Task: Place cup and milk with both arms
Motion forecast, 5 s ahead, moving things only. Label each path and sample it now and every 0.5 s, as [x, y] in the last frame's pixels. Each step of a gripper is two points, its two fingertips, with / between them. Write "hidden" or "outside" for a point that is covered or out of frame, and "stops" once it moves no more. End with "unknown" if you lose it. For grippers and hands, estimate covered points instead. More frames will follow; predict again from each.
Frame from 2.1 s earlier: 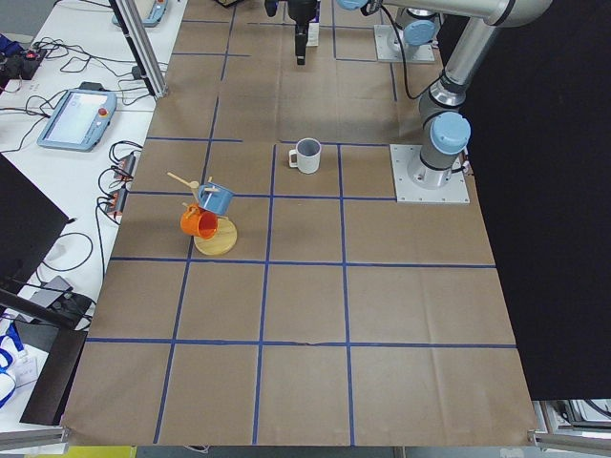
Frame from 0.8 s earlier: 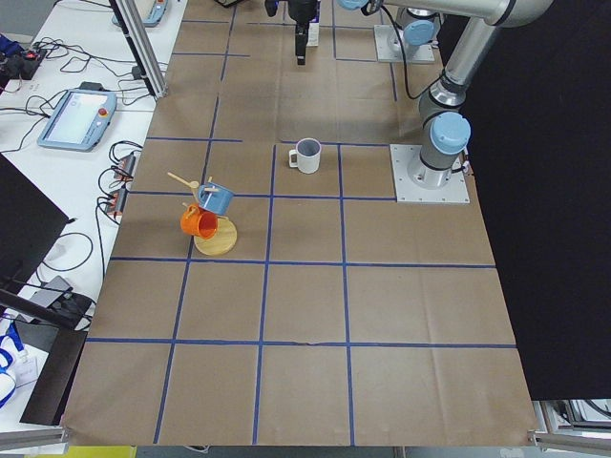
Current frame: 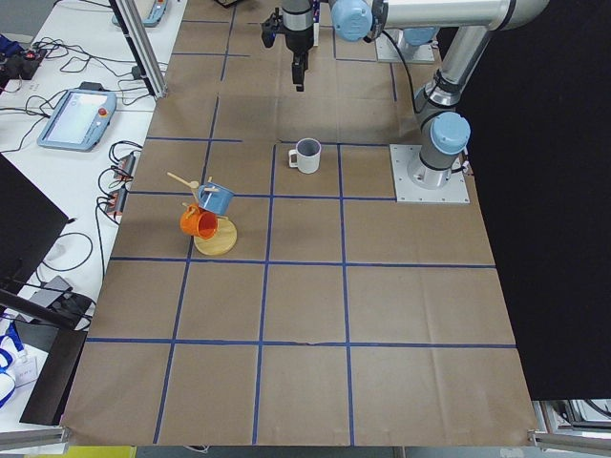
white mug: [306, 156] [306, 156] [306, 156] [306, 156] [304, 157] [302, 159] [284, 140] [260, 115] [243, 97] [240, 94] [238, 91]
robot's left gripper: [301, 91]/[305, 70] [303, 130]/[305, 109] [309, 158]/[309, 138] [309, 166]/[309, 146] [308, 170]/[307, 151] [307, 166]/[307, 161] [291, 152]/[291, 151] [263, 118]/[263, 117] [243, 95]/[243, 94] [236, 89]/[236, 88] [237, 91]/[237, 90]

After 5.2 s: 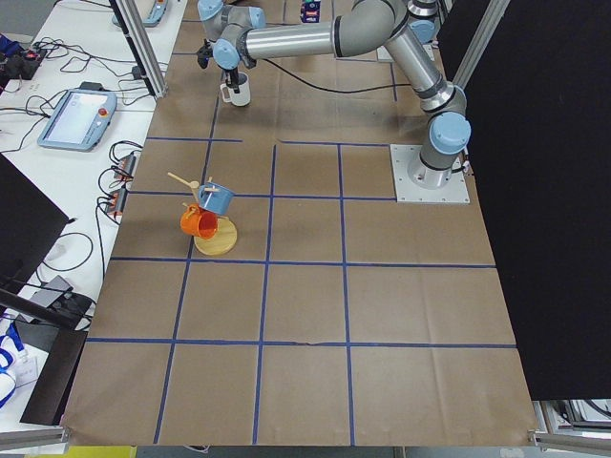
robot's left gripper: [238, 92]/[238, 92] [238, 95]/[239, 91] [241, 86]/[242, 71] [264, 44]/[267, 26] [302, 45]/[303, 27] [309, 59]/[308, 39] stops
robot's right gripper: outside outside outside outside outside outside [311, 10]/outside [311, 11]/outside [309, 7]/[308, 2] outside outside

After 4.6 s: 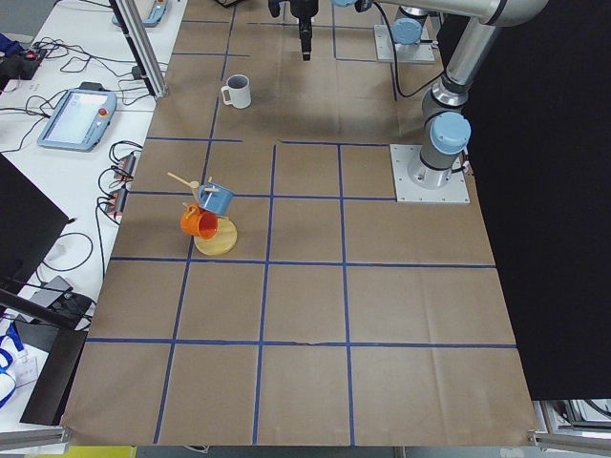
blue and white milk carton: hidden hidden [249, 32] [244, 45] [242, 56] [241, 65] stops
robot's left gripper: [307, 60]/[305, 41] [307, 60]/[306, 41] [307, 60]/[306, 40] [307, 60]/[306, 40] [309, 59]/[307, 40] [314, 63]/[312, 43] [315, 65]/[313, 45] [315, 65]/[313, 45] [315, 65]/[314, 45] [318, 66]/[317, 47] [320, 67]/[318, 48]
robot's right gripper: outside outside [251, 14]/[252, 9] [241, 34]/[243, 28] [236, 49]/[238, 43] [235, 56]/[237, 49] [233, 43]/[237, 29] [246, 4]/outside outside outside outside

